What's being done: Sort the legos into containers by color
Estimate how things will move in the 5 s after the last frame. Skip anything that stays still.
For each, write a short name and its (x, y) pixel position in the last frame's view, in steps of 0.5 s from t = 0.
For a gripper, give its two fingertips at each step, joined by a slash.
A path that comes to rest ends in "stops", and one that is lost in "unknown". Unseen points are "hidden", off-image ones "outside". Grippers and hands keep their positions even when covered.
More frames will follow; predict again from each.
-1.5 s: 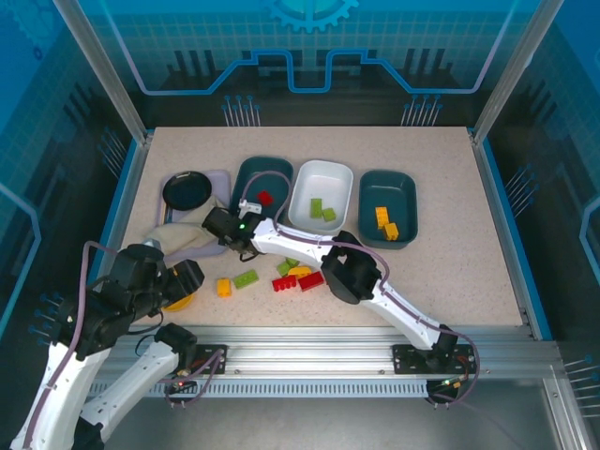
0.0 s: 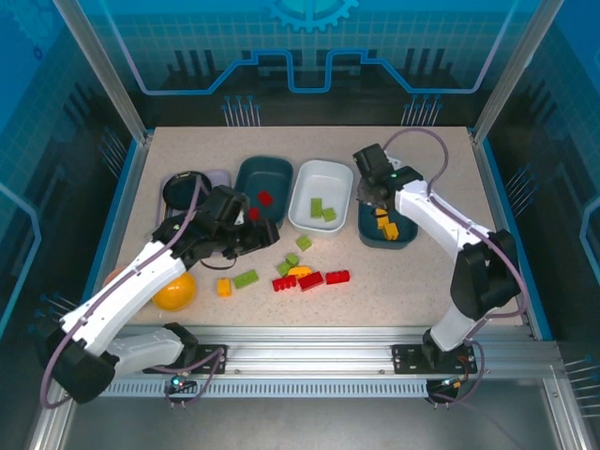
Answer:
long red brick: (284, 283) (284, 283) (284, 283) (284, 283) (284, 283) (284, 283) (281, 282) (257, 234) (259, 214) (268, 208) (273, 214)
robot's left gripper: (251, 245)/(274, 236) (274, 235)/(298, 227) (258, 247)/(283, 237) (261, 286)/(288, 275) (267, 293)/(295, 282) (271, 290)/(298, 280) (272, 287)/(291, 280) (247, 241)/(266, 231) (253, 214)/(268, 202) (258, 215)/(276, 201) (247, 196)/(268, 178)
robot's right gripper: (368, 194)/(381, 198) (378, 196)/(389, 199) (372, 189)/(392, 194) (336, 224)/(365, 222) (341, 267)/(367, 262) (337, 266)/(362, 261) (334, 266)/(359, 261) (328, 255)/(352, 251) (307, 233)/(331, 231) (306, 234)/(329, 232) (296, 238)/(319, 231)

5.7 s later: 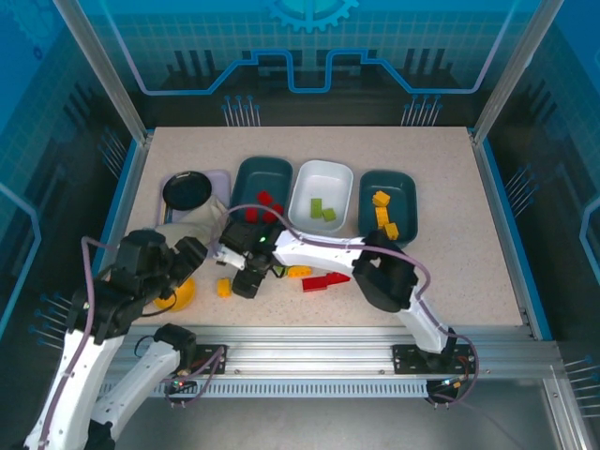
long green brick: hidden hidden (261, 267) (283, 238) (310, 202) (303, 210) stops
robot's left gripper: (180, 271)/(201, 249) (175, 283)/(196, 260) (178, 283)/(199, 261) (210, 263)/(229, 243) (242, 246)/(264, 230) (242, 246)/(264, 230) (212, 255)/(235, 239) (156, 292)/(180, 271) (150, 299)/(175, 278) (152, 298)/(177, 278) (213, 267)/(235, 252)
robot's right gripper: (244, 289)/(255, 263) (240, 287)/(249, 266) (248, 272)/(253, 264) (283, 208)/(291, 205) (308, 198)/(315, 199) (299, 201)/(316, 207) (284, 192)/(305, 191) (215, 297)/(240, 274) (211, 291)/(239, 280) (226, 287)/(235, 285) (289, 220)/(299, 218)

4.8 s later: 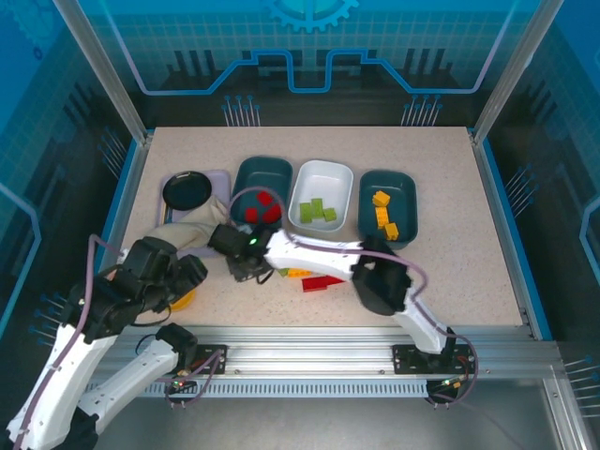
long red brick: (337, 277) (337, 277) (337, 277) (337, 277) (337, 277) hidden hidden hidden (273, 192) (278, 191) (280, 190)
robot's left gripper: (176, 287)/(200, 270) (273, 235)/(295, 223) (307, 226)/(330, 216) (306, 236)/(331, 230) (318, 258)/(341, 267) (328, 266)/(344, 284) (332, 274)/(337, 280) (315, 223)/(322, 226) (270, 185)/(277, 183) (269, 193)/(283, 188) (253, 188)/(273, 178)
robot's right gripper: (243, 270)/(252, 267) (372, 189)/(382, 189) (390, 207)/(399, 208) (384, 206)/(405, 205) (377, 204)/(404, 205) (384, 273)/(408, 277) (384, 277)/(408, 282) (368, 264)/(391, 267) (308, 224)/(331, 218) (304, 219)/(328, 215) (289, 253)/(307, 247)

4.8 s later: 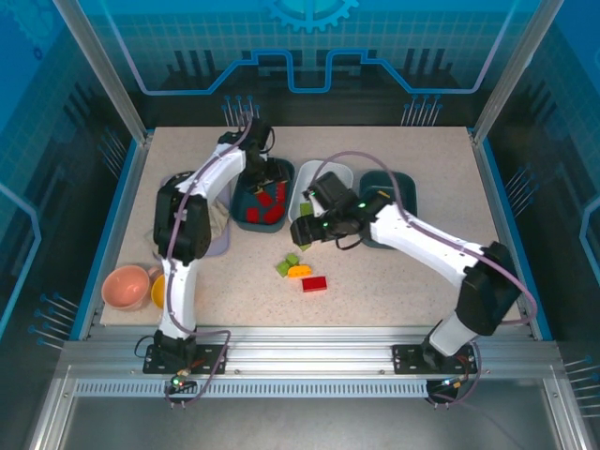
long red brick: (314, 284) (314, 284) (314, 284) (314, 284) (314, 284) (314, 284) (314, 284) (314, 284) (314, 285) (313, 287) (309, 270)
small green brick: (292, 260) hidden hidden hidden hidden (327, 191) stops
robot's left gripper: (264, 189)/(282, 182) (237, 231)/(259, 219) (222, 253)/(244, 238) (225, 255)/(246, 241) (244, 250)/(265, 238) (258, 244)/(279, 233) (280, 249)/(303, 249) (317, 268)/(332, 288) (315, 275)/(324, 296) (319, 283)/(323, 292) (317, 241)/(324, 249)
robot's right gripper: (298, 235)/(320, 230) (284, 256)/(300, 250) (288, 261)/(300, 256) (292, 261)/(299, 258) (310, 208)/(317, 207) (324, 194)/(333, 193) (323, 182)/(343, 180) (362, 269)/(389, 269) (378, 290)/(405, 293) (378, 290)/(405, 294) (369, 281)/(393, 282)

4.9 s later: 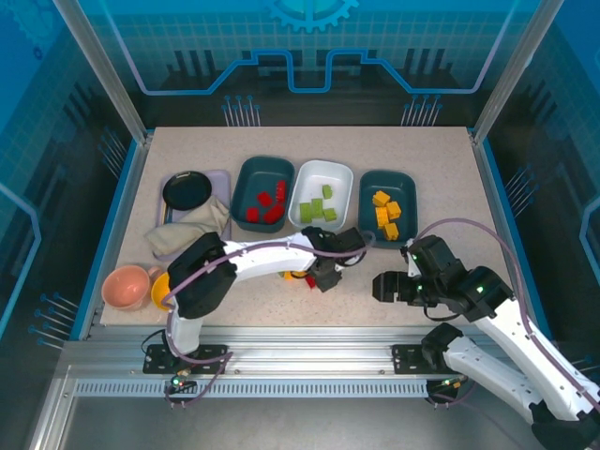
long red brick: (313, 278) (295, 239) (277, 199) (269, 181) stops
curved yellow brick: (296, 274) (296, 274) (296, 274) (296, 274) (296, 274) (297, 273) (298, 273) (323, 253) (364, 219) (370, 217) (368, 221)
robot's left gripper: (320, 271)/(325, 279) (275, 192)/(284, 194) (259, 174)/(267, 173) (262, 179)/(277, 176) (256, 157)/(278, 150) (225, 237)/(248, 219) (210, 270)/(230, 249) (212, 272)/(232, 252) (233, 263)/(253, 245) (276, 243)/(298, 230) (279, 243)/(301, 231)
robot's right gripper: (376, 289)/(402, 291) (330, 251)/(352, 248) (297, 216)/(320, 213) (297, 219)/(320, 217) (294, 251)/(318, 238) (295, 287)/(308, 260) (291, 283)/(299, 260) (295, 277)/(299, 268) (331, 229)/(337, 224) (371, 209)/(378, 209) (365, 216)/(381, 218)

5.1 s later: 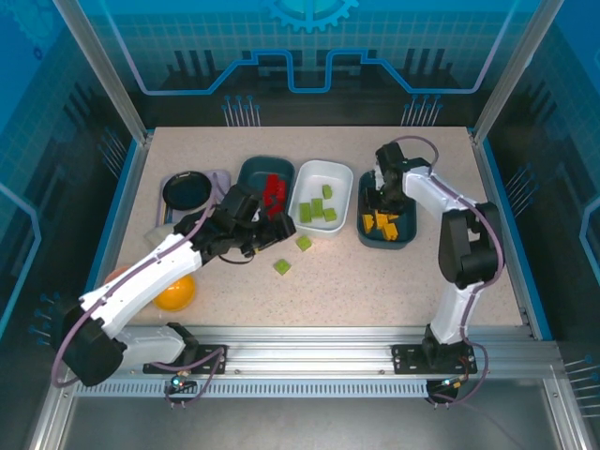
small green brick: (282, 266) hidden hidden hidden hidden hidden (308, 189) hidden (308, 188) stops
robot's left gripper: (267, 242)/(291, 230) (218, 261)/(244, 249) (200, 285)/(224, 271) (201, 288)/(224, 273) (219, 277)/(243, 264) (256, 245)/(280, 234) (258, 241)/(282, 229) (235, 261)/(257, 248) (227, 276)/(250, 263) stops
robot's right gripper: (364, 212)/(383, 213) (305, 242)/(330, 236) (275, 272)/(294, 260) (280, 271)/(289, 264) (288, 243)/(296, 239) (309, 187)/(317, 187) (303, 188)/(319, 189) (299, 227)/(319, 222) (296, 257)/(318, 248) (298, 252)/(315, 243) (298, 246)/(306, 242)

